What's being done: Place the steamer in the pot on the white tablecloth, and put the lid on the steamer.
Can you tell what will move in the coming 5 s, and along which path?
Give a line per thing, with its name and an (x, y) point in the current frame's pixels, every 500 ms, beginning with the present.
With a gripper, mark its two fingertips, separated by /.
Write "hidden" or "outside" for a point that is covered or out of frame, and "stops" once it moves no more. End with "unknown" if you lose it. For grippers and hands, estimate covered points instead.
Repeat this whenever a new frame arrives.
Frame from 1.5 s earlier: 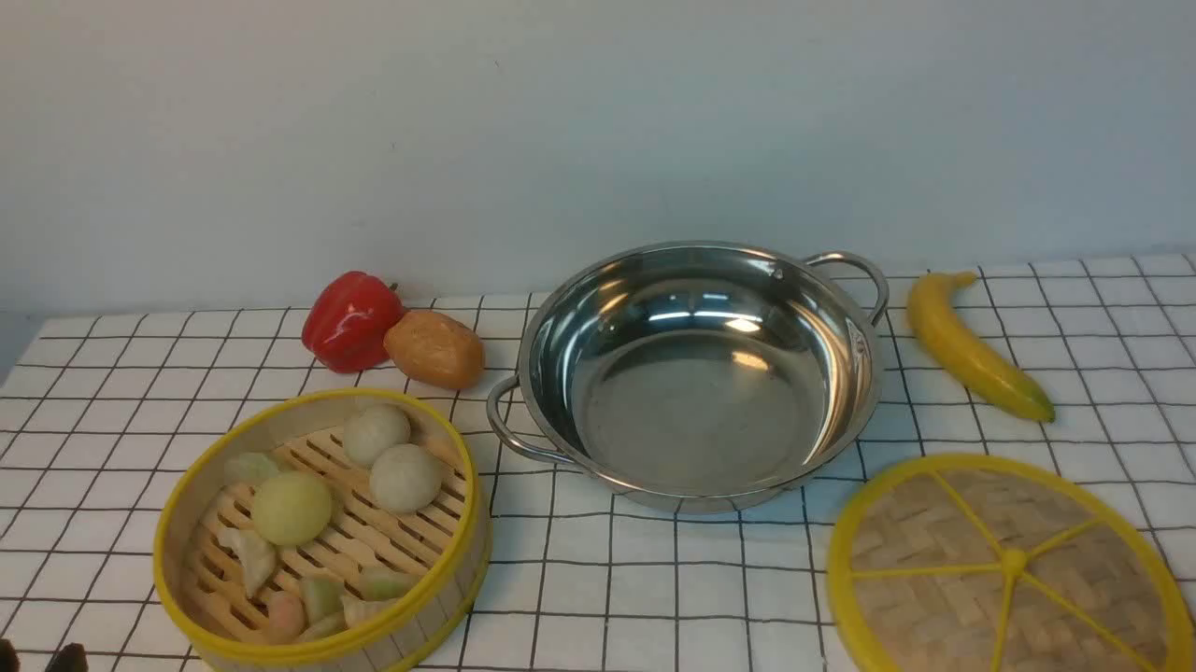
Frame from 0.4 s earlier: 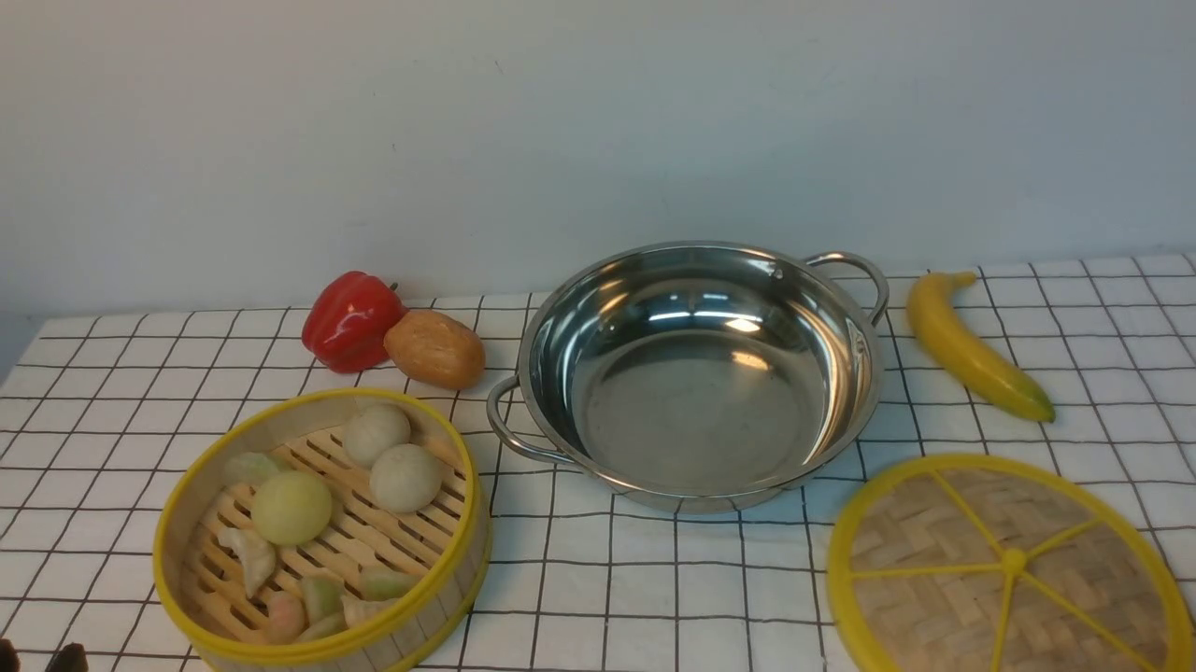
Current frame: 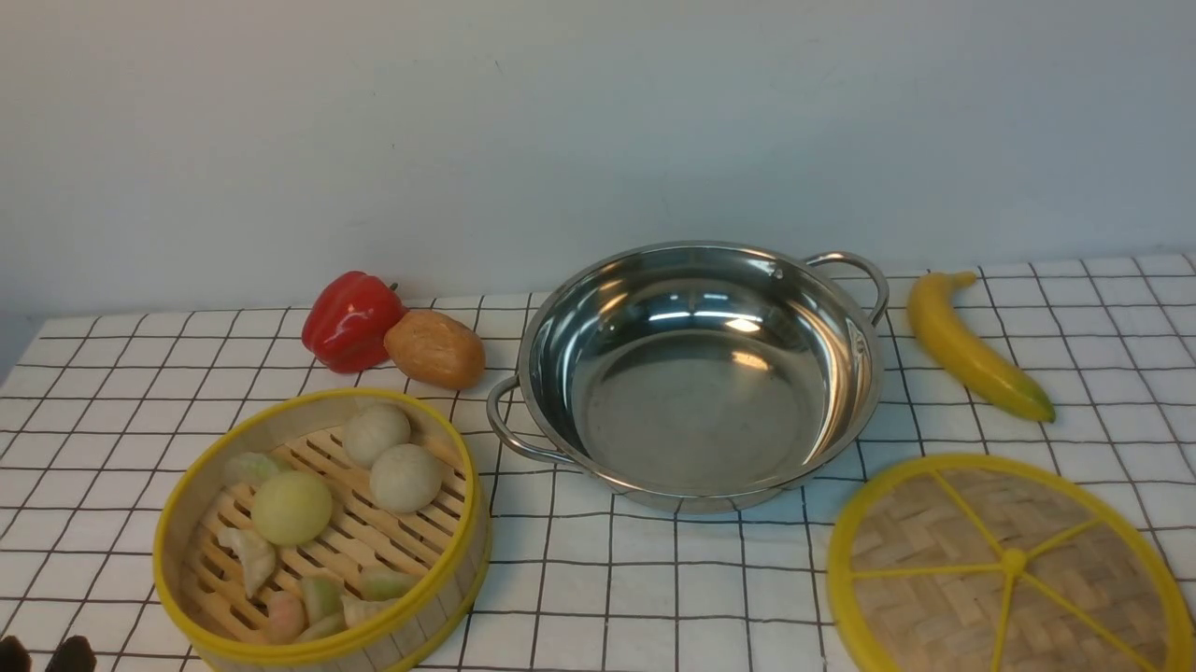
bamboo steamer with food: (321, 534) (321, 534) (321, 534) (321, 534) (321, 534) (321, 534) (312, 534) (296, 534) (263, 483) (400, 335) (700, 281)
robot's left gripper: (20, 657)/(81, 661) (81, 652)/(109, 635) (21, 615)/(44, 597) outside/(24, 463) (29, 516)/(86, 511) (55, 557)/(102, 544) (127, 552)/(167, 540) (160, 573)/(182, 565) (95, 496)/(104, 495) (278, 257)/(286, 258) (588, 220)/(594, 221)

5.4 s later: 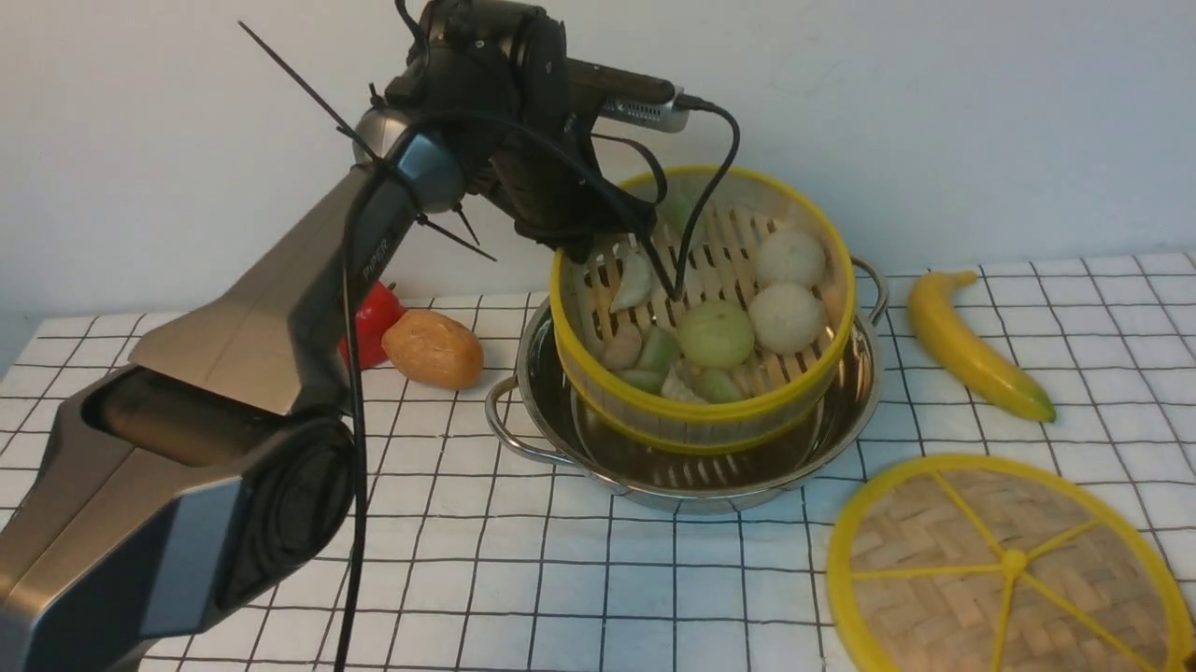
bamboo steamer with food: (703, 310) (701, 329) (700, 349) (695, 366) stops
robot's left gripper: (578, 249)/(584, 251) (587, 289)/(593, 290) (586, 306)/(592, 307) (576, 292)/(605, 299) (553, 209)/(597, 221) outside outside (133, 248)/(133, 248) (212, 462)/(212, 462) stops
robot's right gripper: outside outside outside outside outside outside (1101, 423)/(1137, 422) (1043, 540)/(1082, 534) (1014, 536)/(1052, 530) (998, 571)/(1030, 565) (1025, 539)/(1050, 535)

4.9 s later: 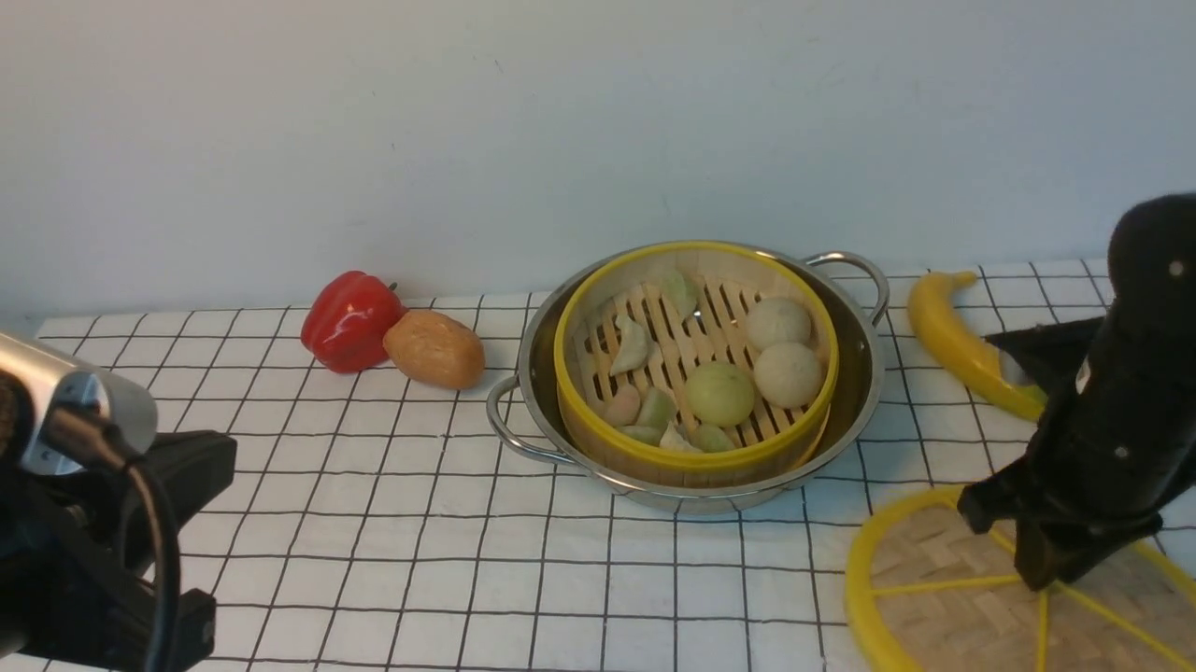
yellow-rimmed woven lid: (1037, 599) (972, 405) (815, 368) (770, 346) (725, 324) (709, 327) (702, 337) (699, 347) stops
robot's right gripper: (1034, 579)/(1059, 575) (914, 354)/(937, 350) (803, 291)/(824, 286) (740, 274)/(758, 266) (707, 252)/(724, 243) (698, 259)/(715, 251) (690, 284)/(706, 276) (692, 308)/(709, 300) (688, 331)/(731, 310) (667, 142)/(732, 116) outside

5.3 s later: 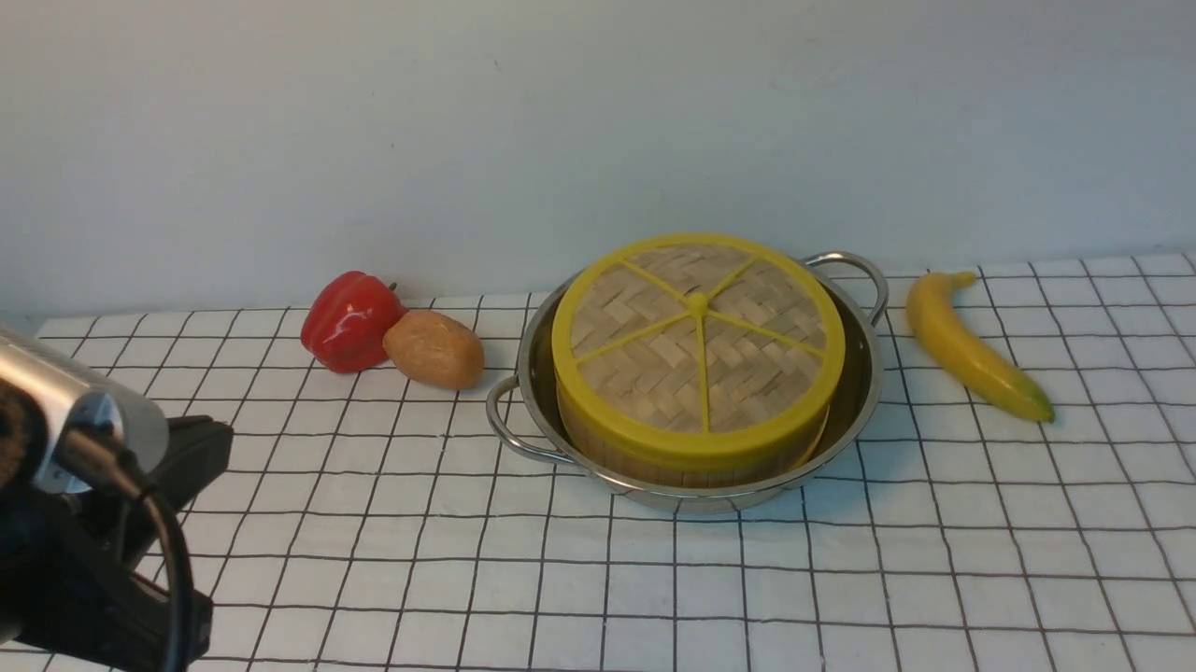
robot's left gripper: (205, 439)/(212, 443) (205, 438)/(213, 443) (203, 437)/(216, 445) (199, 436)/(219, 446) (197, 435)/(221, 447) (195, 434)/(223, 448) (206, 436)/(237, 452) (23, 471)/(65, 481) (33, 641)/(77, 644) outside/(48, 634) outside/(51, 634)
robot's right gripper: outside (1188, 139)/(1188, 139) (1149, 400)/(1150, 400) (1173, 388)/(1176, 387) outside outside outside outside outside stops

